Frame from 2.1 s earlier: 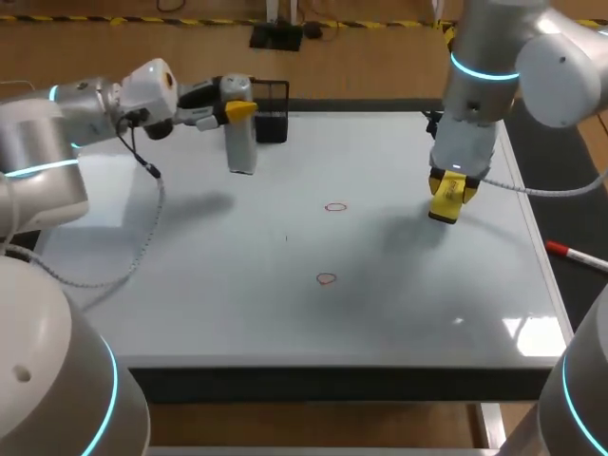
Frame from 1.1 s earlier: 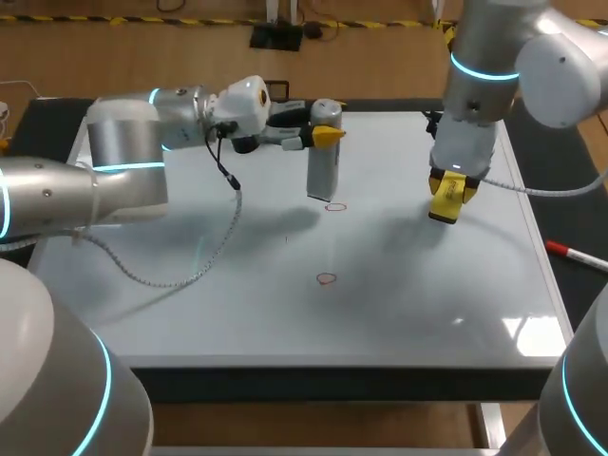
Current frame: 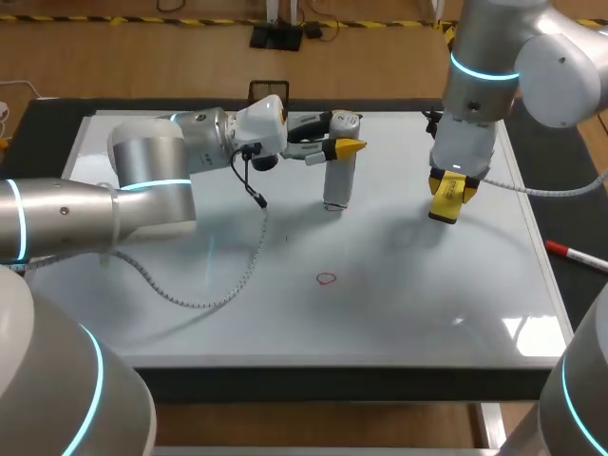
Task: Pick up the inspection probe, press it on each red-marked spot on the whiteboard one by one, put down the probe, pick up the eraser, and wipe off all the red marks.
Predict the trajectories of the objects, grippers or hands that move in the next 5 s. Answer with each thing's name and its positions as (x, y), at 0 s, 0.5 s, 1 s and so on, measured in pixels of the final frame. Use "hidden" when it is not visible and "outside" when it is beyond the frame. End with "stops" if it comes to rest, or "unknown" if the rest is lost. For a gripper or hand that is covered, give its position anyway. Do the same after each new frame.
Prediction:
grey inspection probe: (341, 160) (339, 163) (338, 166) (338, 166) (336, 160) (319, 148) (279, 136) (238, 130) (196, 129) (187, 129) (187, 129)
yellow whiteboard eraser: (448, 197) (448, 197) (448, 197) (448, 197) (448, 197) (448, 197) (448, 197) (448, 197) (448, 197) (424, 199) (377, 202)
robot's left gripper: (355, 128) (354, 132) (353, 137) (352, 139) (354, 137) (341, 118) (295, 100) (238, 95) (197, 95) (192, 96) (192, 96)
robot's right gripper: (452, 194) (452, 194) (452, 194) (452, 194) (452, 194) (452, 194) (452, 194) (452, 194) (452, 194) (439, 193) (379, 200)

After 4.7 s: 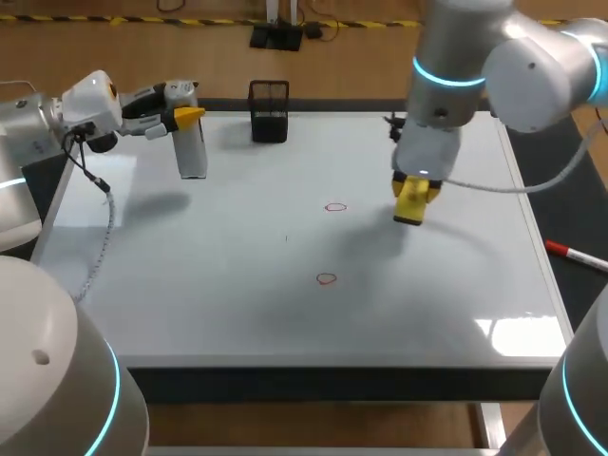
yellow whiteboard eraser: (412, 199) (353, 204) (325, 205) (315, 208) (321, 211) (336, 211) (351, 210) (366, 202) (390, 192) (409, 190) (363, 197)
robot's right gripper: (416, 195) (355, 200) (317, 199) (315, 203) (320, 206) (335, 206) (354, 207) (363, 196) (397, 185) (411, 184) (361, 192)

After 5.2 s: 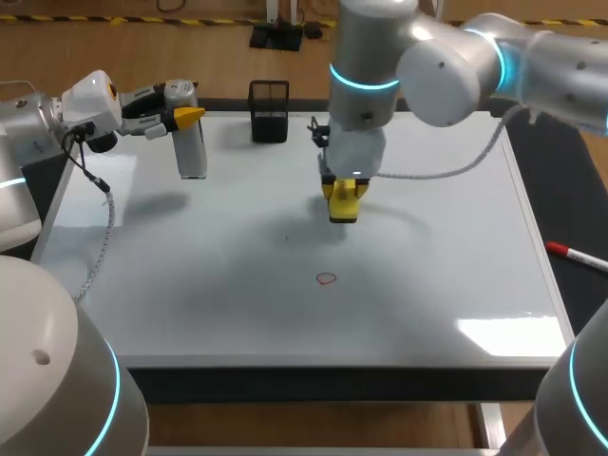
grey inspection probe: (187, 129) (187, 129) (187, 129) (187, 129) (187, 129) (187, 129) (191, 132) (202, 138) (212, 143) (250, 174) (288, 204)
yellow whiteboard eraser: (344, 199) (338, 203) (335, 206) (355, 203) (377, 185) (409, 180) (428, 177) stops
robot's left gripper: (192, 96) (192, 96) (192, 96) (192, 96) (192, 96) (192, 96) (192, 96) (192, 96) (221, 113) (264, 150) (303, 177)
robot's right gripper: (344, 194) (327, 199) (337, 202) (356, 199) (379, 180) (423, 174) (430, 173) stops

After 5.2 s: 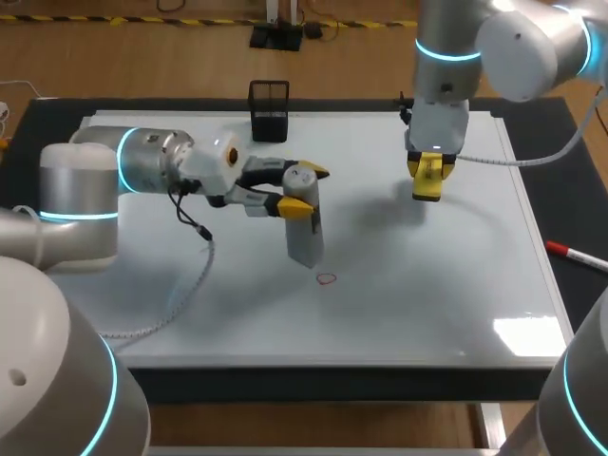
grey inspection probe: (303, 216) (314, 236) (326, 239) (327, 239) (324, 237) (325, 238) (318, 226) (312, 214) (283, 188) (236, 171) (195, 161)
robot's left gripper: (313, 186) (328, 205) (340, 212) (343, 213) (338, 215) (340, 218) (340, 217) (330, 197) (294, 162) (245, 143) (198, 133)

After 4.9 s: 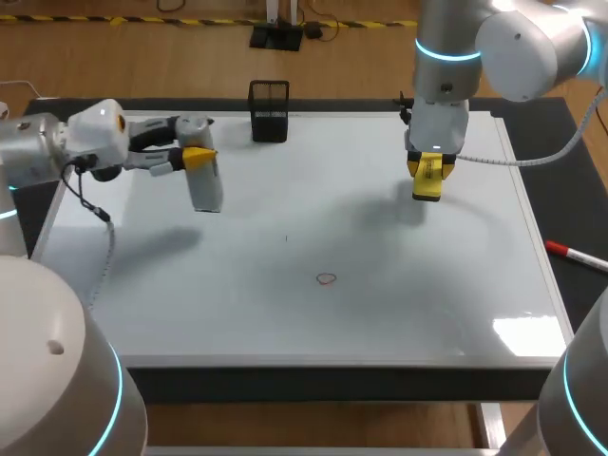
grey inspection probe: (200, 163) (174, 154) (166, 154) stops
yellow whiteboard eraser: (428, 177) (428, 177) (428, 177) (402, 198) (366, 223) (333, 250) (313, 271) (305, 279) (311, 278) (326, 276) (338, 272)
robot's left gripper: (206, 135) (176, 124) (168, 125) stops
robot's right gripper: (430, 173) (430, 173) (430, 173) (405, 193) (370, 220) (331, 244) (310, 266) (305, 273) (310, 274) (326, 271) (342, 269)

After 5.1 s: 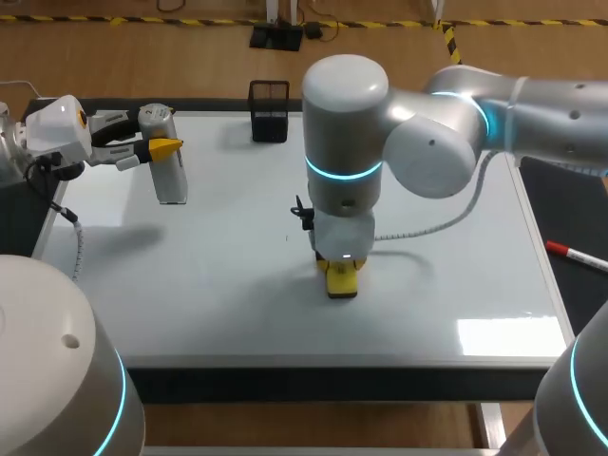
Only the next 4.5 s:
yellow whiteboard eraser: (341, 272) (351, 241) (356, 234) (357, 230) (356, 193) (343, 162) (331, 139) (325, 129) stops
robot's right gripper: (342, 267) (352, 236) (357, 229) (358, 225) (360, 186) (343, 154) (332, 131) (325, 124) stops

